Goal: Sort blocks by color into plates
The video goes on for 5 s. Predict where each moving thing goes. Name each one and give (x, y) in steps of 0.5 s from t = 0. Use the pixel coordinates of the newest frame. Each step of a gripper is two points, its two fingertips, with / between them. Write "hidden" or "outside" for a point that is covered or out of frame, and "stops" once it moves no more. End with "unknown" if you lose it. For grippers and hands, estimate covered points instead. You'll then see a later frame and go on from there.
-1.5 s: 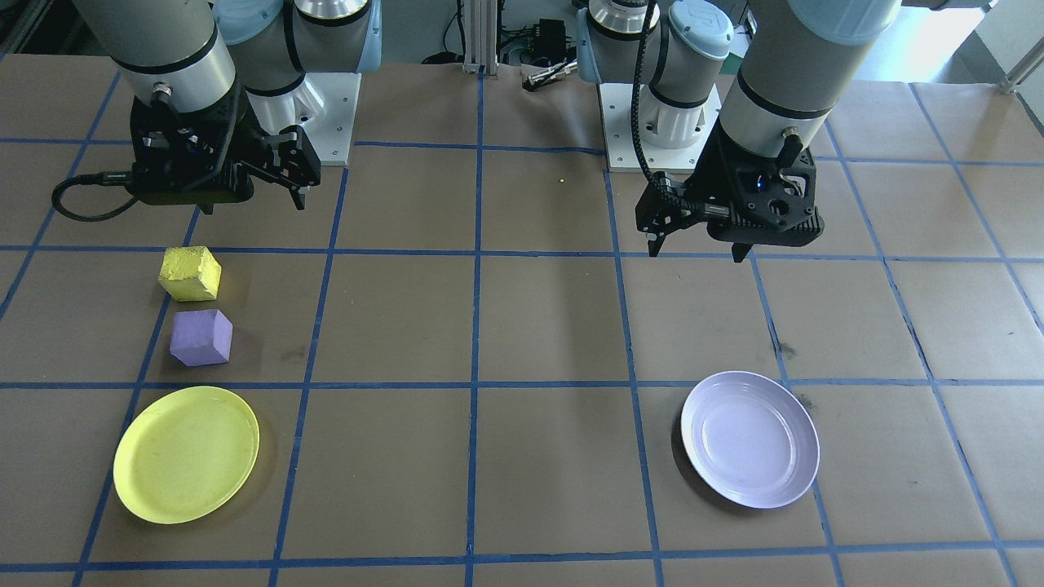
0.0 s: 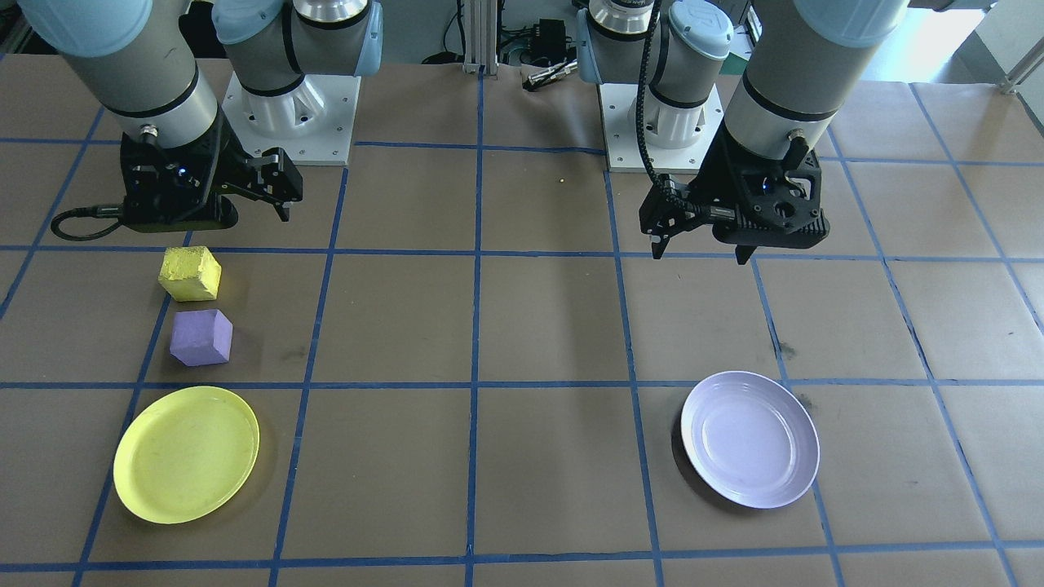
yellow block: (189, 274) (189, 274) (189, 274) (189, 274) (184, 285) (171, 318) (158, 350) (160, 381) (182, 411) (188, 424) (189, 431)
left gripper: (191, 232)/(284, 220) (163, 247)/(237, 235) (147, 262)/(206, 249) (159, 275)/(211, 263) (161, 295)/(211, 283) (145, 326)/(199, 314) (130, 357)/(188, 345) (131, 387)/(191, 374) (154, 416)/(213, 403) (159, 409)/(219, 396) (158, 388)/(219, 375)

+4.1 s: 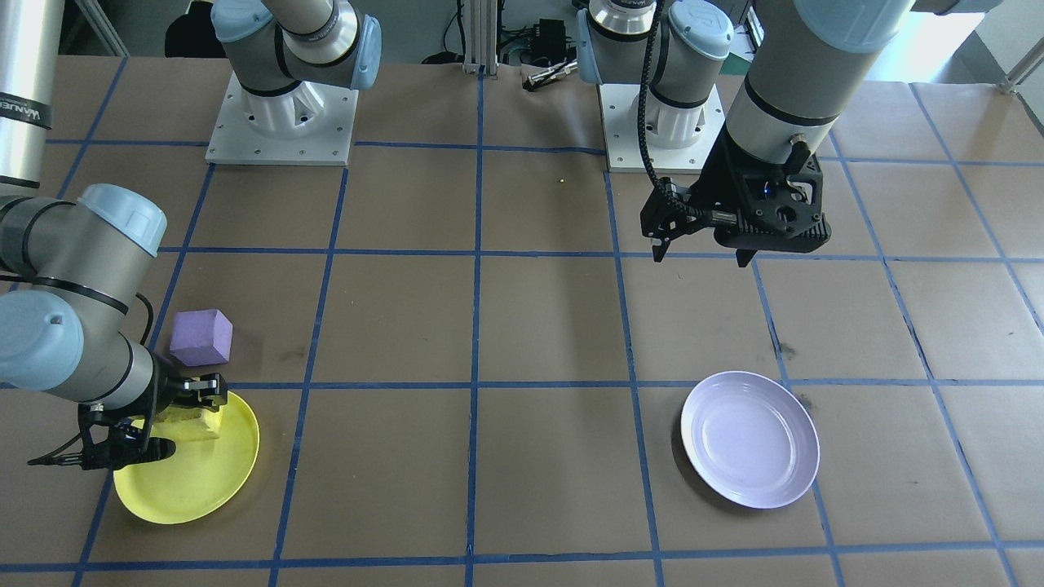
purple block: (201, 338) (201, 338) (201, 338) (201, 338) (201, 338) (253, 324) (338, 303) (428, 290) (520, 310) (528, 319) (535, 328)
left gripper: (160, 424)/(219, 411) (159, 403)/(219, 390) (157, 383)/(219, 369) (159, 364)/(220, 351) (168, 351)/(222, 338) (223, 331)/(277, 318) (307, 307)/(363, 296) (398, 290)/(456, 281) (486, 306)/(546, 299) (457, 318)/(519, 312) (428, 331)/(492, 324)
right gripper: (659, 261)/(744, 266) (659, 261)/(744, 266) (659, 262)/(744, 267) (659, 263)/(744, 268) (659, 265)/(744, 270) (659, 267)/(743, 272) (658, 269)/(742, 274) (657, 271)/(741, 276) (657, 273)/(740, 278) (655, 278)/(738, 283) (654, 283)/(736, 288)

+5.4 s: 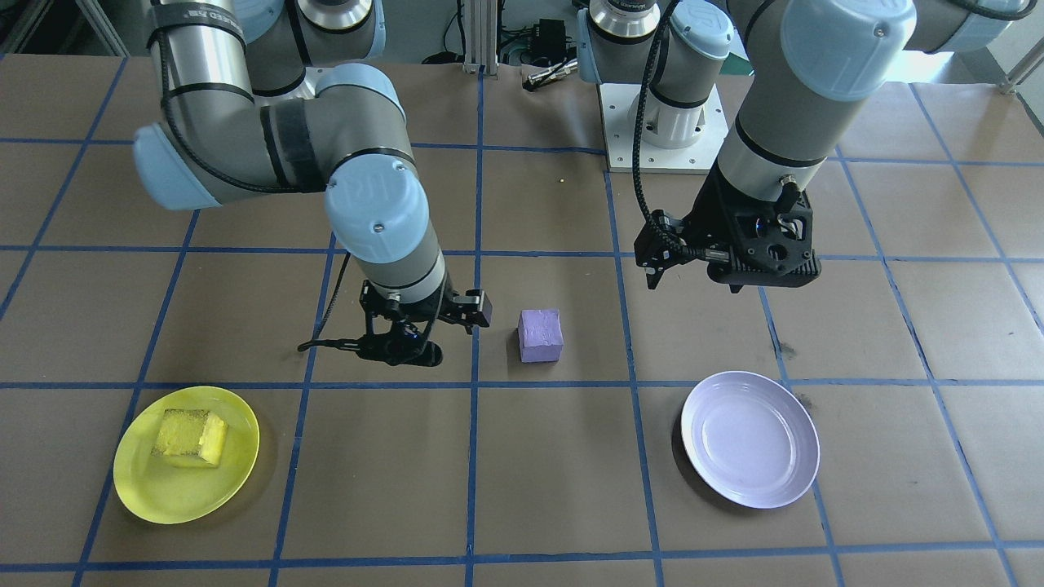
purple block: (540, 334) (540, 334) (540, 334) (540, 335) (539, 337) (538, 339) (593, 352) (655, 367) (716, 381) (721, 404) (724, 428)
left gripper: (408, 339)/(473, 333) (330, 290)/(404, 292) (252, 242)/(335, 251) (199, 209)/(289, 223) stops
right gripper: (652, 287)/(734, 292) (610, 303)/(687, 310) (568, 320)/(639, 327) (536, 332)/(601, 340) (525, 336)/(585, 344) (513, 340)/(568, 348) (568, 351)/(624, 362) (630, 363)/(689, 376) (692, 375)/(753, 391) (706, 393)/(768, 410) (718, 412)/(780, 428)

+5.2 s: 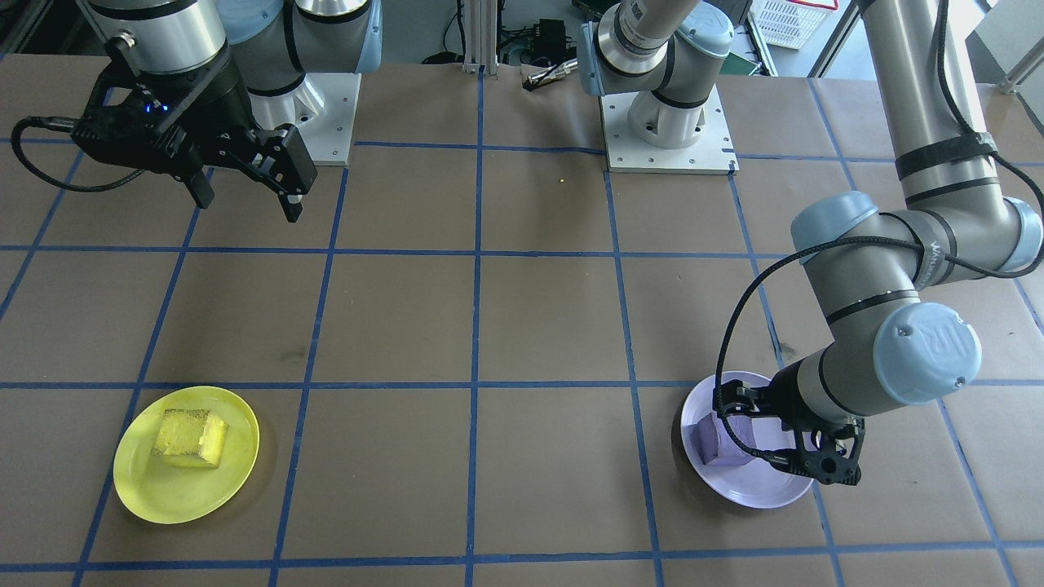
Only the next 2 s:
left gripper: (204, 205)/(294, 220) (200, 203)/(293, 210) (197, 201)/(292, 202) stops
right gripper: (724, 421)/(786, 437) (724, 362)/(803, 376) (720, 313)/(812, 323) (706, 286)/(799, 290) (697, 269)/(791, 269)

